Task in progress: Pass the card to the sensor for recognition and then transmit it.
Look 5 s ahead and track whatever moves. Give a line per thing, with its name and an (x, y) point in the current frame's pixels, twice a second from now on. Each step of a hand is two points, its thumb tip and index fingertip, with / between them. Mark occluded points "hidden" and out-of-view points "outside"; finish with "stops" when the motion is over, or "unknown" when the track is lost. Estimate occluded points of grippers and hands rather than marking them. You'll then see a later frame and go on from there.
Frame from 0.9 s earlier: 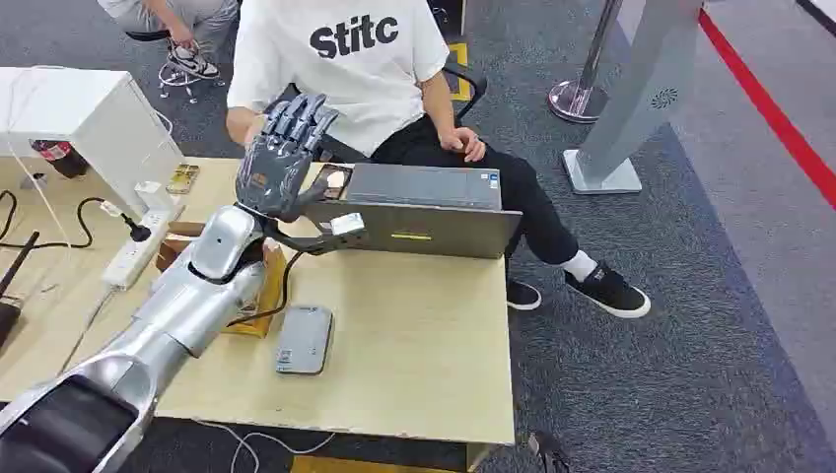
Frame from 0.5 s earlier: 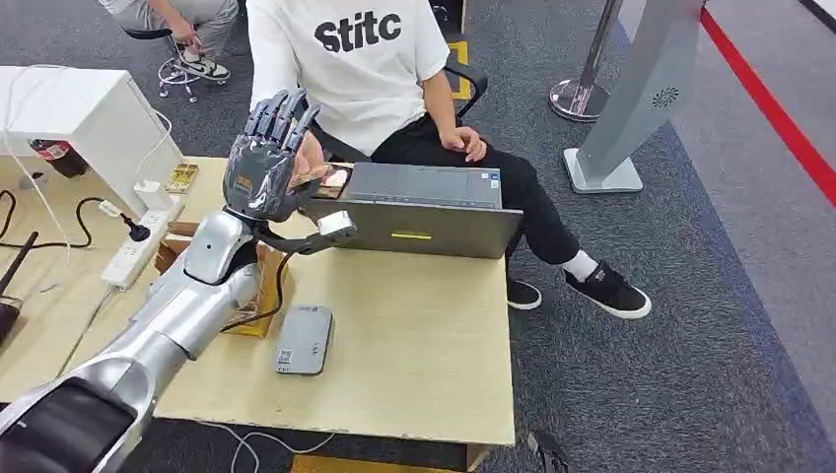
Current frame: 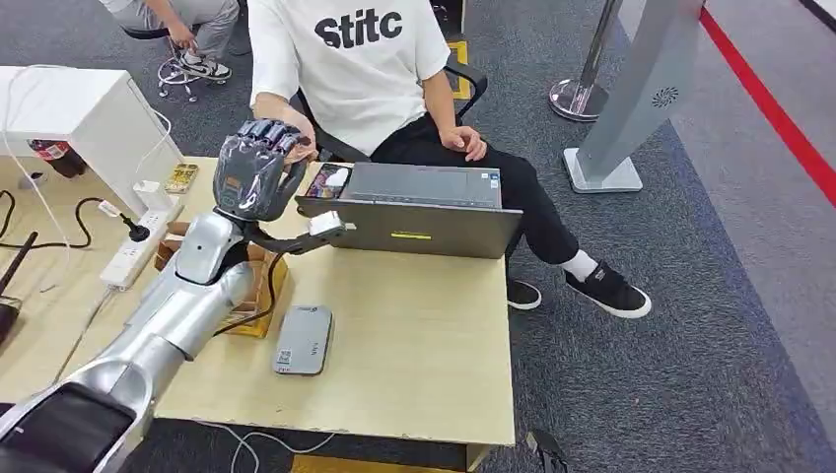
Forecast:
yellow printed card: (299, 153) (333, 220) (332, 345) hidden hidden hidden hidden hidden hidden (279, 231) (280, 230)
dark grey laptop: (414, 210) (414, 210) (452, 189) (449, 187) stops
robot hand: (304, 158)/(307, 140) (338, 220)/(340, 210) (344, 348)/(347, 340) (304, 314)/(311, 302) (314, 318)/(320, 306) (332, 303)/(338, 291) (320, 229)/(326, 217) (318, 217)/(325, 176) (319, 278)/(331, 210) (295, 368)/(320, 303) (248, 358)/(277, 299)
human hand on the left: (312, 144)/(302, 159) (328, 195)/(321, 239) (355, 199)/(381, 220) (353, 200)/(380, 225) (381, 212)/(398, 238) (298, 184)/(289, 220) (292, 185)/(281, 212) (274, 199)/(262, 220) (261, 217)/(248, 231) (261, 219)/(256, 230) (219, 226)/(193, 242)
human hand on the right: (458, 144)/(468, 154) (482, 154)/(509, 175) (500, 142)/(520, 157) (495, 136)/(511, 150) (483, 129)/(497, 141) (478, 124)/(492, 132) (484, 129)/(501, 141) stops

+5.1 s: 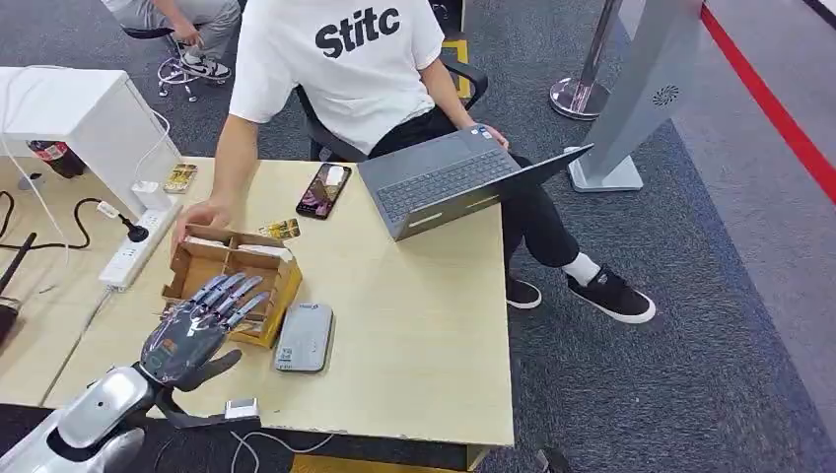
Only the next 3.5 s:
tan printed card: hidden hidden hidden (249, 329) (249, 276) (246, 215) (236, 178) (249, 175)
robot hand: (239, 353)/(268, 295) (231, 346)/(256, 289) (237, 338)/(253, 302) (243, 330)/(250, 316) (241, 269)/(248, 261) (234, 202)/(242, 195) (214, 177)/(211, 167) (188, 216)/(133, 192)
human hand on the left: (209, 229)/(176, 246) (212, 230)/(182, 247) (214, 233)/(183, 248) (216, 236)/(184, 248) (213, 204)/(182, 218) (213, 172)/(188, 191) (233, 175)/(228, 205) (238, 184)/(246, 193)

